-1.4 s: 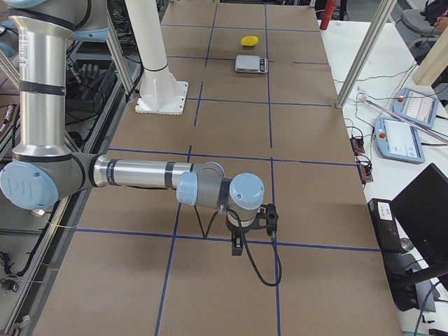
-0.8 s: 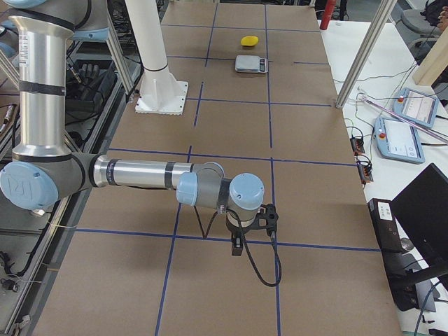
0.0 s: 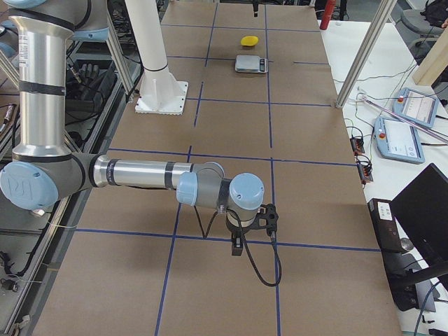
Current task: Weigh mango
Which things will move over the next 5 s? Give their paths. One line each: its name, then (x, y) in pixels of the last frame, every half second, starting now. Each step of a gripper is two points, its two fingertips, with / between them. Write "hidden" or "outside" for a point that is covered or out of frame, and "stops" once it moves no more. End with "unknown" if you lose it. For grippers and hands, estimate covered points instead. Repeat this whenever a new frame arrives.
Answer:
yellow mango: (249, 41) (249, 41) (249, 41) (249, 40) (249, 40) (252, 40) (255, 41) (254, 47) (252, 53) stops
right gripper: (255, 17)/(255, 13) (253, 28)/(253, 23) (251, 38)/(251, 34) (249, 44)/(249, 39) (249, 44)/(249, 39) (252, 44)/(252, 40) (256, 45)/(256, 40) (258, 46)/(258, 41) (259, 48)/(259, 42) (270, 26)/(270, 21) (270, 8)/(270, 3)

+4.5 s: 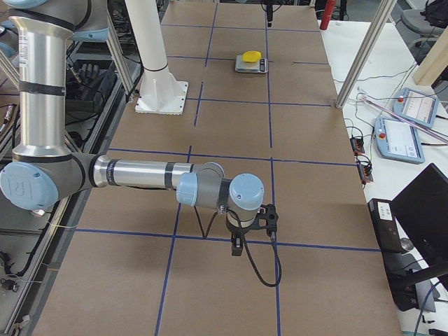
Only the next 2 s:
right gripper: (270, 27)/(270, 22) (270, 8)/(270, 3) outside outside outside

